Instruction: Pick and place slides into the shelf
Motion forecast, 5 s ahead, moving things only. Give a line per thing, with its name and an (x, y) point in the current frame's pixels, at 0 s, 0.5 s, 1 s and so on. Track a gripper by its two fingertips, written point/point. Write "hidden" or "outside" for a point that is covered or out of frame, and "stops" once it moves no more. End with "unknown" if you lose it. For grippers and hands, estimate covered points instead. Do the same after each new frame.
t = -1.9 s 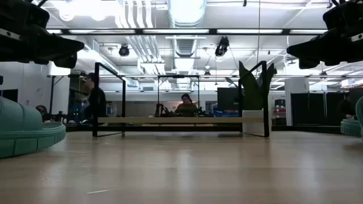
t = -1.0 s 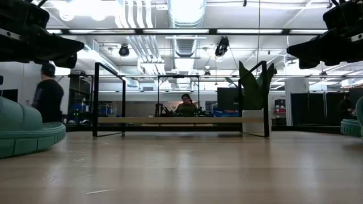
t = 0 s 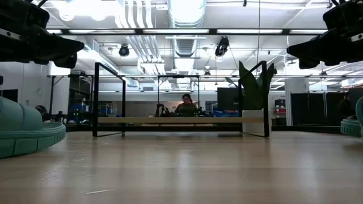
robot's left gripper: (78, 46)/(78, 46) (78, 46)/(78, 46) (78, 46)/(78, 46) (78, 46)/(78, 46) (78, 46)/(78, 46) (78, 46)/(78, 46) (78, 46)/(78, 46) (78, 46)/(78, 46) (78, 37)/(78, 36) (76, 21)/(75, 20) (75, 15)/(75, 15)
robot's right gripper: (288, 51)/(288, 51) (288, 51)/(288, 51) (288, 51)/(288, 51) (288, 51)/(288, 51) (288, 51)/(288, 51) (288, 51)/(288, 51) (288, 51)/(288, 51) (288, 51)/(288, 51) (288, 50)/(288, 50) (287, 32)/(287, 32) (290, 23)/(290, 23)

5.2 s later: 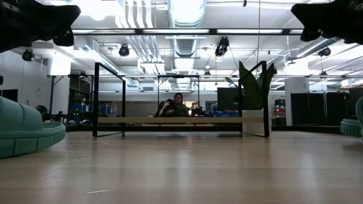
robot's left gripper: (74, 11)/(74, 10) outside outside outside outside outside outside outside stops
robot's right gripper: (294, 7)/(293, 8) outside outside/(234, 4) outside outside outside outside/(350, 1) outside outside outside outside

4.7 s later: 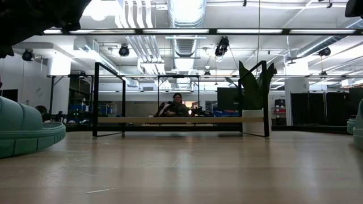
green slide sandal: (359, 127) (359, 127) (358, 128) (353, 129) (344, 125) (328, 103) (306, 69) (271, 51) (227, 45) (209, 50) (211, 61)
robot's right gripper: outside outside outside outside outside (351, 67)/(351, 67) (282, 37)/(282, 37) (234, 28)/(233, 28) (206, 22)/(206, 22) (204, 39)/(204, 39) (208, 49)/(208, 49)

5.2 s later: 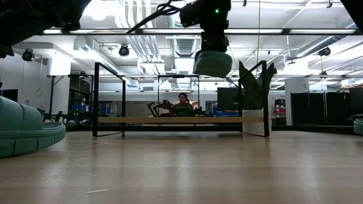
green slide sandal: (213, 63) (215, 67) (217, 71) (217, 76) (218, 78) (222, 88) (223, 94) (222, 99) (227, 105) stops
robot's right gripper: (209, 51)/(209, 51) (212, 56)/(212, 56) (215, 61)/(215, 61) (212, 66)/(212, 65) (213, 68)/(213, 68) (217, 78)/(217, 77) (215, 82)/(215, 82) (215, 88)/(215, 88) (220, 95)/(220, 95) stops

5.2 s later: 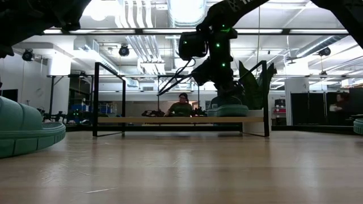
robot's right gripper: (222, 97)/(222, 97) (222, 97)/(222, 97) (224, 99)/(224, 98) (224, 89)/(223, 86) (216, 85)/(215, 82) (218, 94)/(217, 92) (224, 98)/(222, 95) (220, 99)/(219, 97) (223, 101)/(222, 100) (224, 98)/(224, 98) (224, 98)/(223, 97)

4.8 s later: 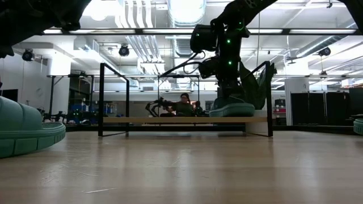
robot's right gripper: (224, 98)/(224, 98) (222, 98)/(222, 96) (219, 93)/(219, 88) (207, 52)/(207, 50) outside outside outside outside outside outside (289, 4)/(289, 5)

